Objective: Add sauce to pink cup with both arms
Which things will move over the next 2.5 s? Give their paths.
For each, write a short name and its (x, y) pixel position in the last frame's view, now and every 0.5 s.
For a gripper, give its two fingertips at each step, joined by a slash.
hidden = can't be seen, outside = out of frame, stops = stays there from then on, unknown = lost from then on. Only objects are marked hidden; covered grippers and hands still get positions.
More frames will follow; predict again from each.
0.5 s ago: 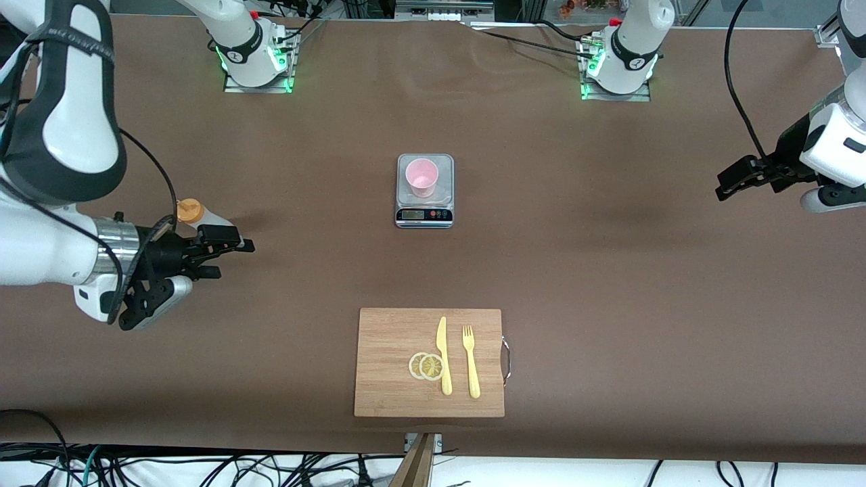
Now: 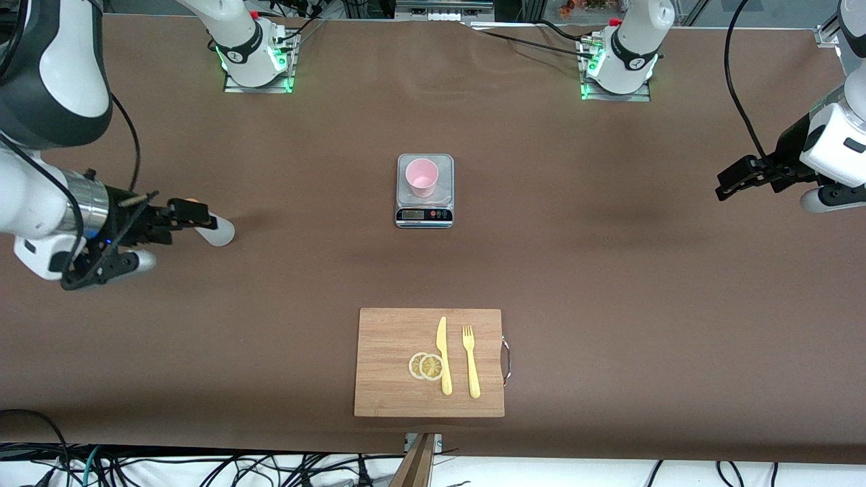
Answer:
robot's right gripper: (172, 239)/(214, 225) (107, 204)/(155, 191) (41, 187)/(93, 180) (28, 168)/(80, 167) stops

